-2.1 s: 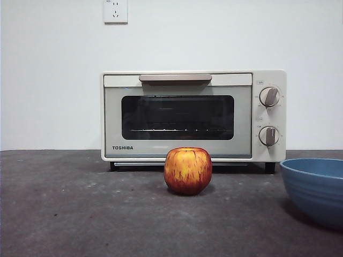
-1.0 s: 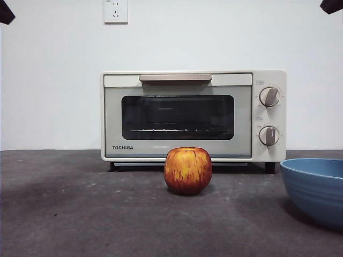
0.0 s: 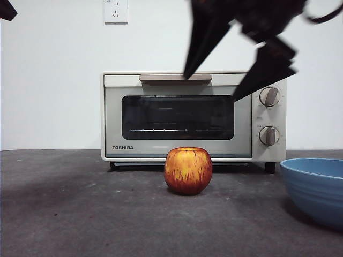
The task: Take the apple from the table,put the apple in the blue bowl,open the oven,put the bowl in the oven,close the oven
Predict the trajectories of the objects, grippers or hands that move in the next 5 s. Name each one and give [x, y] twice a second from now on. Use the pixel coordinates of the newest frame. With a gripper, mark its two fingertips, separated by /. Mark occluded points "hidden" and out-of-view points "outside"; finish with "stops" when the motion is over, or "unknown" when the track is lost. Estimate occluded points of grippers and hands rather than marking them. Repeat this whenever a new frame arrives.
red and yellow apple: [188, 171] [188, 171] [188, 170] [207, 124] [276, 83] [333, 139] [336, 175] [337, 182] stops
left gripper: [11, 20]/[16, 14] [11, 21]/[17, 15] [12, 21]/[18, 15] [14, 20]/[20, 13] [19, 19]/[24, 13] [25, 22]/[30, 16] [27, 26]/[31, 20] [87, 24]/[91, 19] [137, 36]/[139, 32] [156, 61]/[158, 58] [163, 74]/[166, 72]
right gripper: [185, 78]/[234, 100] [161, 150]/[211, 151] [162, 174]/[209, 168] [182, 130]/[228, 126] [251, 91]/[293, 89] [305, 140]/[342, 136] [295, 154]/[342, 152] [319, 79]/[342, 77] outside outside outside

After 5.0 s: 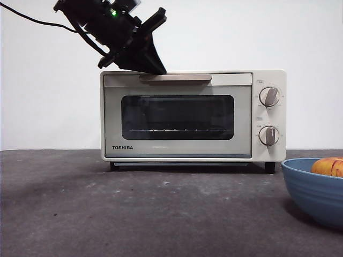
red and yellow apple: [337, 182] [337, 182] [337, 182] [337, 182] [337, 182] [336, 182] [322, 174] [257, 116] [213, 107] [198, 105] [192, 111]
blue bowl: [333, 193] [333, 193] [333, 193] [333, 193] [333, 193] [333, 193] [321, 184] [258, 124] [212, 113] [198, 110] [194, 118]
oven door with glass window: [178, 116] [178, 120] [177, 140] [177, 164] stops
left gripper: [163, 74]/[166, 72] [175, 88]/[178, 85] [170, 120]/[175, 116] [143, 115]/[148, 111] [95, 69]/[99, 64] [30, 33]/[35, 27] [22, 14]/[26, 8] [26, 26]/[31, 20] stops
right gripper: outside outside outside outside outside outside outside [291, 123]/[298, 128] [238, 117]/[241, 122] [220, 117]/[223, 122] [211, 106]/[223, 120]

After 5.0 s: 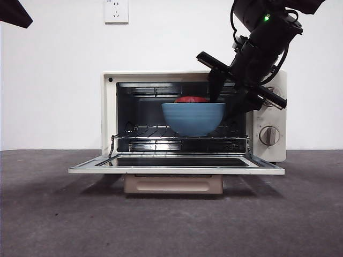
red and yellow apple: [191, 111] [191, 112] [195, 112] [196, 112] [196, 112] [196, 112] [196, 110] [198, 108] hidden hidden hidden
blue bowl: [193, 119] [193, 120] [197, 120] [198, 119] [198, 119] [198, 119] [198, 118] [199, 114] [196, 111] [193, 114] [193, 114]
oven door with glass window: [177, 166] [177, 166] [177, 166] [177, 166] [177, 166] [177, 166] [177, 162] [178, 150] [178, 115] stops
left gripper: [27, 28]/[32, 21] [27, 28]/[32, 21] [27, 28]/[32, 21] [32, 31]/[37, 25] [45, 41]/[50, 35] [62, 120]/[65, 116] [80, 169]/[83, 165] [96, 164]/[99, 161] [109, 117]/[111, 113] [105, 106]/[107, 103] [92, 69]/[95, 65]
right gripper: [211, 105]/[223, 120] [210, 105]/[223, 119] [212, 104]/[227, 116] [213, 87]/[229, 97] [217, 52]/[234, 62] outside outside outside outside outside outside

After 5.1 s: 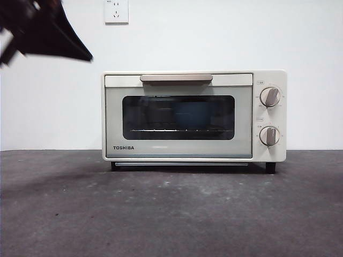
left gripper: [89, 61]/[93, 57] [57, 15]/[60, 10] [55, 18]/[58, 12] [55, 18]/[58, 12] outside outside outside outside outside outside outside
right gripper: outside [285, 25]/[290, 32] [284, 17]/[288, 24] [284, 17]/[288, 24] [284, 17]/[288, 24] [284, 17]/[288, 24] [284, 17]/[288, 23] [283, 15]/[288, 21] [282, 11]/[286, 18] [282, 11]/[286, 18] outside

